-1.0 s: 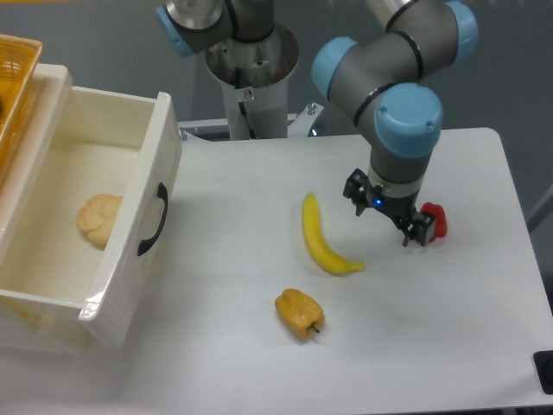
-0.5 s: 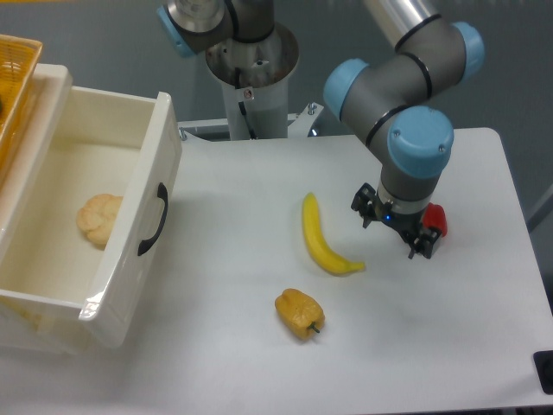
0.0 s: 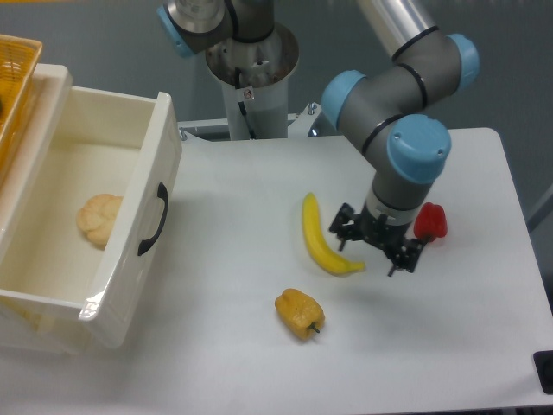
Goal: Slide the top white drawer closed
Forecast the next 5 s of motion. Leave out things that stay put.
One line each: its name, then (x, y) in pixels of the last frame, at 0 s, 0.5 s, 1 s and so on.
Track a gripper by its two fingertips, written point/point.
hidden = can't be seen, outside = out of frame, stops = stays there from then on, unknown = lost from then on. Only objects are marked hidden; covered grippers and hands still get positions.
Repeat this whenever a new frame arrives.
top white drawer: (86, 207) (86, 207) (86, 207) (86, 207) (81, 207) (68, 205) (55, 203) (37, 198) (19, 194) (12, 192) (10, 192)
round bread roll: (100, 220) (100, 220) (100, 220) (100, 220) (95, 218) (82, 216) (69, 213) hidden hidden hidden hidden
gripper: (390, 273)/(345, 250) (291, 261)/(275, 258) (224, 255)/(219, 254) (190, 242)/(188, 242) (169, 231)/(167, 230) (153, 228)/(151, 227) (135, 221)/(133, 221) (112, 213)/(110, 212) (88, 207)/(85, 206) (76, 206)/(73, 204) (175, 234)/(142, 225)

